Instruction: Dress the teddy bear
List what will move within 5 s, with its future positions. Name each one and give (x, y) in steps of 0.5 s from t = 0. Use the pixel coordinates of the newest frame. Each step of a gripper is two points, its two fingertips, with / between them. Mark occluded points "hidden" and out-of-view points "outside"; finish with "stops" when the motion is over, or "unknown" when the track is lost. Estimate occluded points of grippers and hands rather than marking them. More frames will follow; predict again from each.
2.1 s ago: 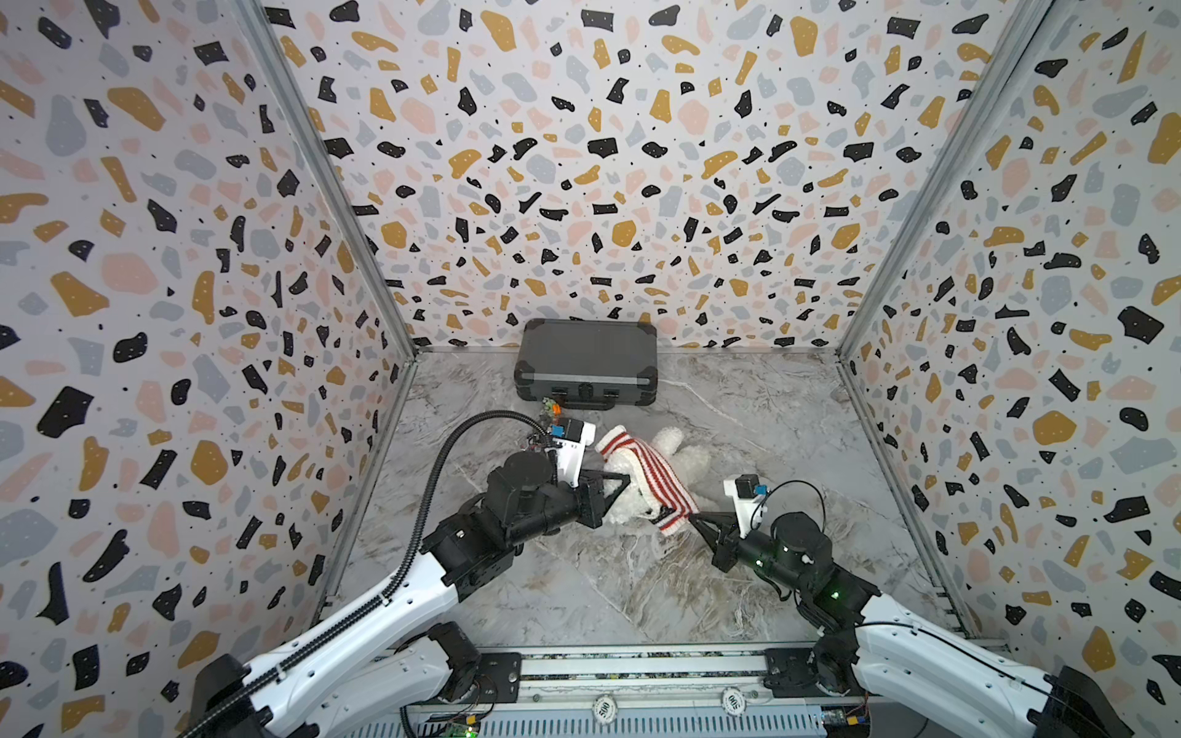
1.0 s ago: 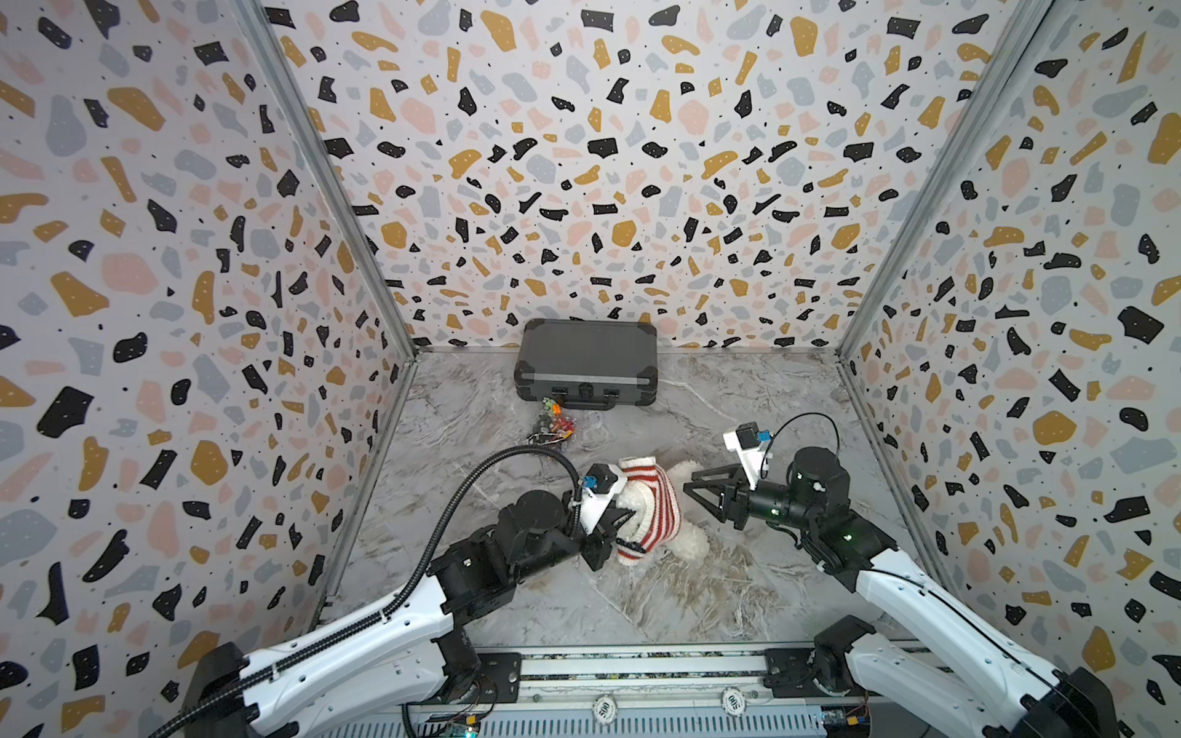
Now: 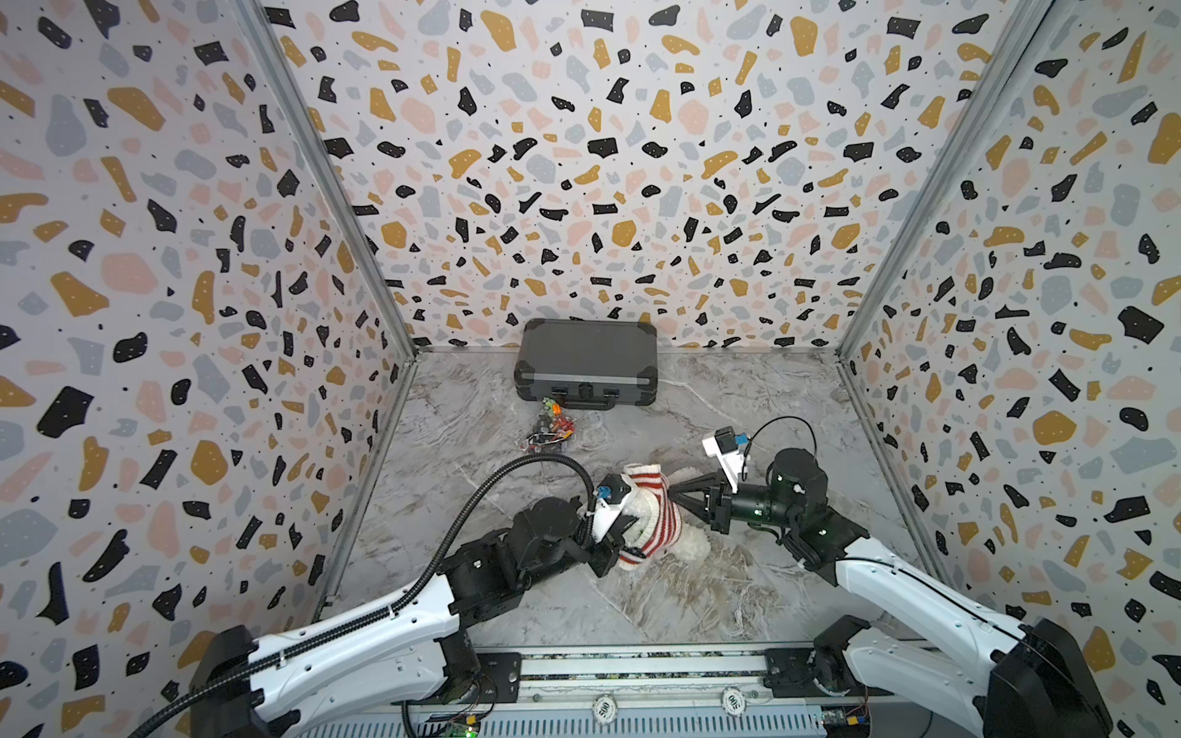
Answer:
white teddy bear: (661, 518) (661, 517) (659, 518) (657, 520) (651, 521) (646, 501) (652, 487) (659, 474) (664, 461) (663, 463) (651, 450)
red and white striped sweater: (651, 513) (651, 513) (657, 518) (661, 515) (661, 514) (659, 495) (666, 482) (673, 468) (679, 456) (678, 457) (657, 459)
robot's left gripper: (637, 513)/(639, 516) (636, 514)/(638, 516) (631, 515)/(634, 518) (625, 513)/(627, 516) (617, 509)/(619, 512) (618, 494)/(621, 496) (625, 470)/(628, 471) (628, 467)/(631, 468) (632, 468)/(634, 470) (634, 468)/(636, 470) (619, 449)/(621, 449)
robot's right gripper: (666, 495)/(668, 492) (681, 486)/(682, 485) (691, 495)/(691, 494) (705, 492)/(706, 491) (706, 501)/(706, 500) (687, 504)/(699, 490) (678, 520)/(683, 507) (673, 510)/(675, 502) (676, 502)/(679, 491) (671, 498)/(671, 497) (647, 523)/(647, 521)

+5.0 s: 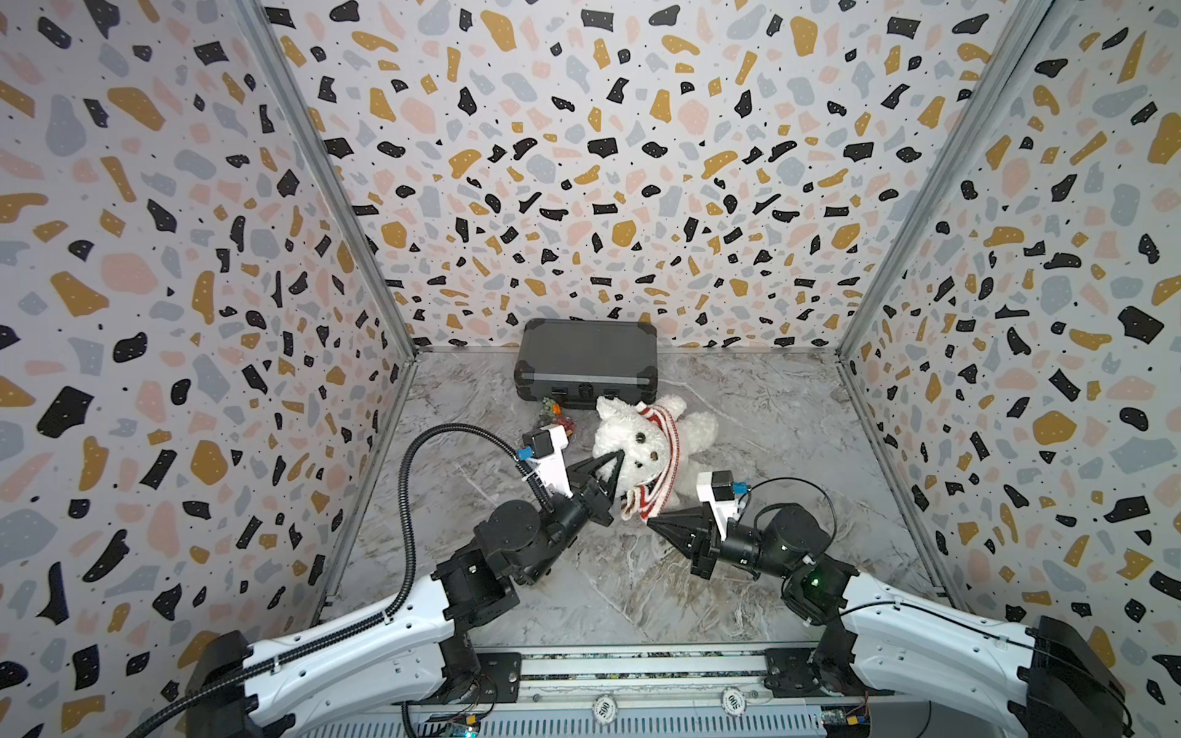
white teddy bear: (651, 450) (650, 448) (644, 448) (647, 452) (645, 452) (642, 455) (644, 482) (652, 530) (654, 550) (647, 544) (648, 529)
red and white striped sweater: (657, 459) (655, 459) (659, 461) (665, 467) (665, 466) (654, 467) (643, 497) (640, 547) (638, 564) (629, 556) (638, 539)
robot's left gripper: (619, 450)/(621, 450) (616, 444)/(618, 444) (603, 441)/(604, 441) (598, 442)/(600, 442) (605, 442)/(607, 441) (608, 443)/(610, 444) (643, 463)/(645, 465) (655, 507)/(656, 510) (651, 526)/(652, 530) (638, 519)/(639, 522) (612, 474)/(637, 531)
robot's right gripper: (648, 521)/(649, 520) (658, 523)/(658, 522) (679, 518)/(680, 517) (694, 509)/(694, 508) (686, 510)/(687, 509) (674, 522)/(687, 510) (688, 489)/(705, 468) (689, 487)/(698, 448) (677, 514)/(677, 471) (658, 525)/(655, 495) (653, 502)/(654, 498)

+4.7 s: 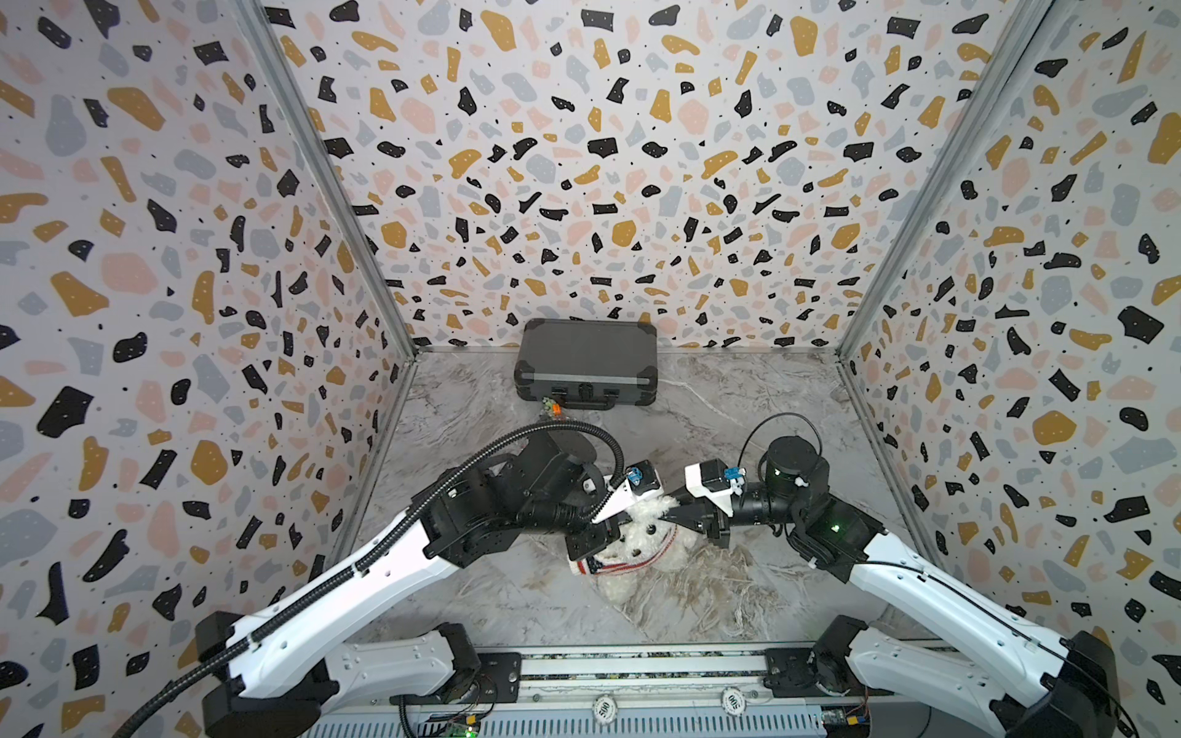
white teddy bear: (644, 542) (651, 520) (645, 526) (644, 525) (642, 518) (642, 515) (642, 515) (642, 515) (645, 511) (649, 506) (644, 501)
red and white striped sweater: (626, 553) (646, 530) (638, 531) (636, 530) (635, 527) (635, 522) (637, 522) (637, 522) (643, 517) (650, 511) (650, 506)
robot's left gripper: (631, 516)/(632, 520) (605, 466)/(639, 520) (621, 469)/(647, 506) (623, 485)/(634, 502) (623, 488)/(625, 491) (625, 483)/(626, 485) (629, 485)/(630, 488) (631, 488)/(632, 491) (629, 488)/(631, 490) (615, 479)/(617, 481) (592, 467)/(595, 469)
robot's right gripper: (652, 516)/(651, 506) (654, 492)/(655, 488) (637, 501)/(639, 497) (639, 502)/(641, 498) (665, 502)/(678, 474) (689, 487)/(698, 477) (671, 498)/(677, 490) (664, 497)/(671, 488) (666, 491)/(667, 489) (686, 485)/(687, 484) (699, 487)/(700, 486)

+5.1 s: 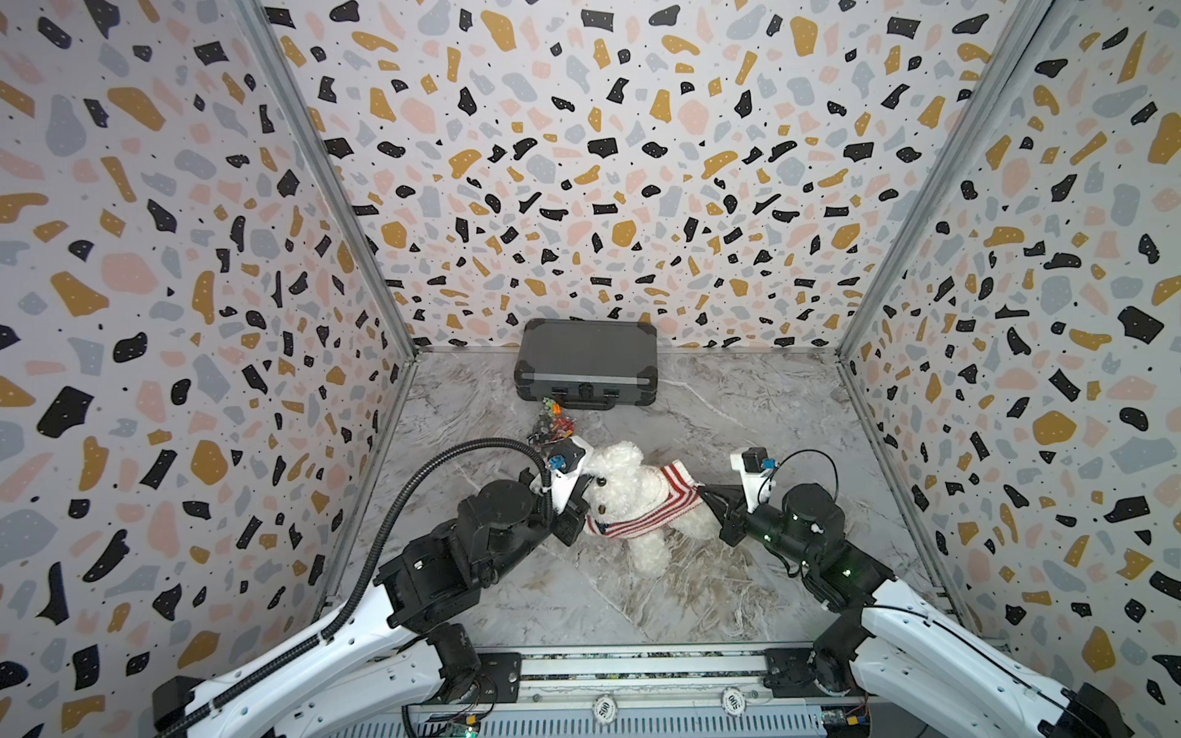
white teddy bear: (642, 500) (638, 498) (634, 486) (637, 502) (640, 520) (640, 527) (641, 524) (643, 524) (648, 522) (670, 502) (687, 485)
red and white striped sweater: (650, 506) (646, 504) (646, 484) (644, 506) (643, 529) (646, 534) (646, 532) (648, 534) (649, 536) (665, 519) (678, 502)
robot's left gripper: (590, 466)/(593, 468) (588, 465)/(590, 467) (598, 466)/(601, 467) (616, 478)/(618, 481) (627, 498)/(629, 501) (631, 501)/(632, 504) (631, 502)/(632, 505) (634, 501)/(635, 504) (636, 482)/(648, 504) (609, 455)/(641, 487) (596, 478)/(624, 503)
robot's right gripper: (700, 488)/(701, 487) (696, 487)/(696, 486) (688, 496)/(694, 491) (682, 509)/(696, 485) (658, 541)/(664, 504) (649, 529)/(654, 502) (646, 525)/(655, 490) (647, 518)/(654, 494) (650, 508)/(651, 503) (693, 475)/(694, 471) (714, 458)/(714, 455)

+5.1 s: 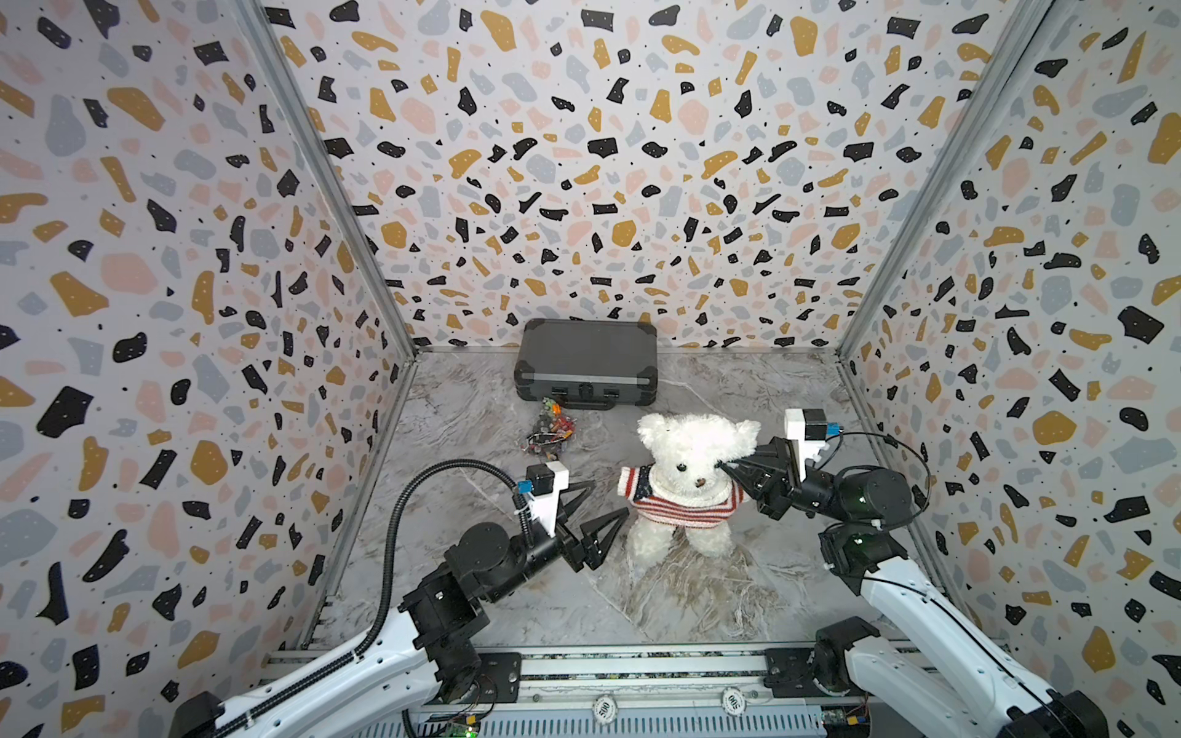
white teddy bear: (688, 483) (695, 477) (696, 478) (690, 478) (664, 476) (642, 488) (635, 498) (629, 509) (626, 521) (637, 524) (640, 522)
red and white striped sweater: (679, 500) (680, 499) (679, 502) (668, 500) (640, 491) (620, 496) (618, 504) (616, 509) (616, 516) (624, 522) (628, 522)
robot's left gripper: (596, 483)/(627, 510) (628, 489)/(653, 528) (654, 486)/(670, 514) (653, 493)/(655, 495) (621, 470)/(624, 471) (611, 498)/(614, 500) (611, 505)/(613, 507) (608, 501)/(610, 503) (595, 505)/(617, 521) (598, 525)/(608, 529) (609, 530)/(620, 534)
robot's right gripper: (717, 455)/(717, 453) (725, 449)/(725, 446) (723, 455)/(722, 452) (723, 467)/(720, 447) (717, 475)/(728, 445) (684, 463)/(700, 435) (650, 478)/(665, 453) (655, 469)/(656, 467) (664, 494)/(665, 490) (675, 503)/(676, 499) (678, 504)/(680, 500)

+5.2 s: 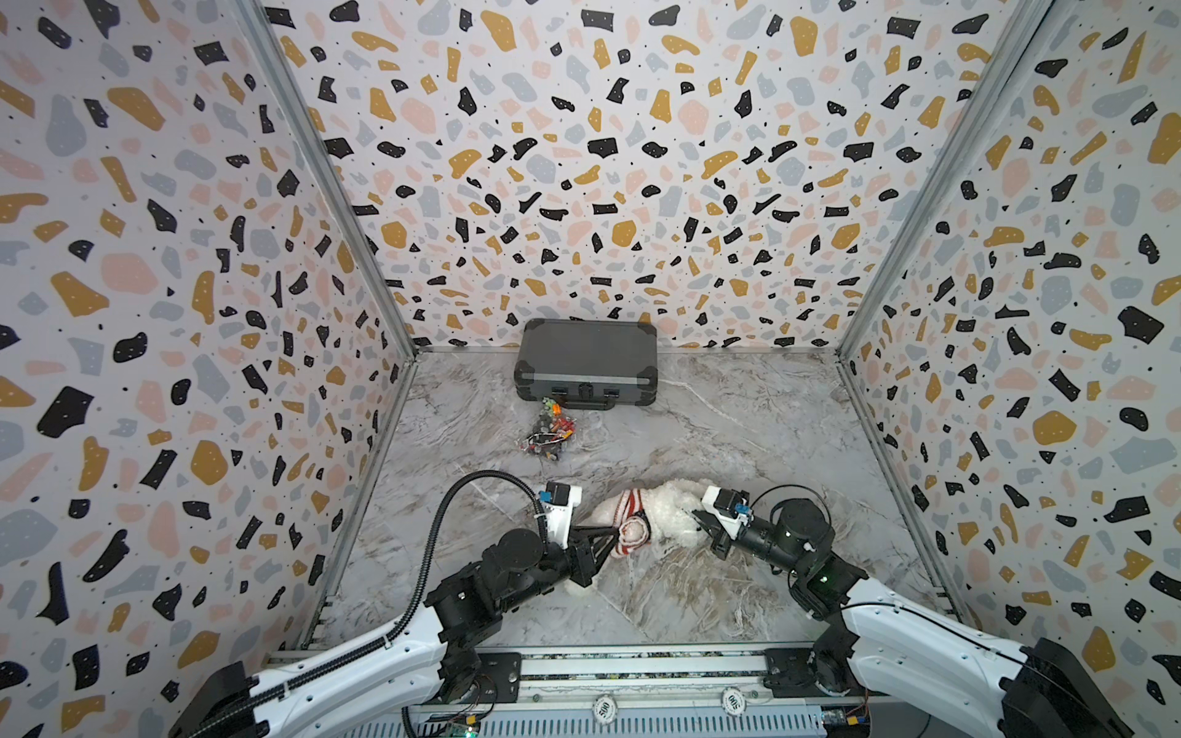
white teddy bear: (640, 522) (642, 522) (646, 522) (648, 522) (649, 518) (649, 517) (648, 517) (646, 517) (646, 518) (646, 515) (646, 494)
red and white striped sweater: (629, 522) (631, 520) (633, 520) (635, 520) (636, 516) (637, 513) (637, 512) (637, 511) (637, 513) (635, 511) (635, 498)
robot's left gripper: (614, 532)/(621, 534) (611, 536)/(612, 536) (602, 537)/(602, 537) (613, 541)/(613, 541) (607, 527)/(621, 534) (627, 522)/(630, 524) (630, 521)/(638, 526) (629, 518)/(642, 528) (633, 522)/(646, 531) (642, 526)/(642, 526) (644, 504)/(645, 504)
robot's right gripper: (678, 503)/(680, 499) (686, 498)/(688, 494) (699, 492)/(702, 489) (698, 493)/(701, 490) (696, 495)/(698, 491) (695, 496)/(697, 493) (695, 496)/(697, 493) (693, 498)/(696, 495) (686, 502)/(689, 499) (686, 500)/(688, 497) (674, 455)/(682, 447)

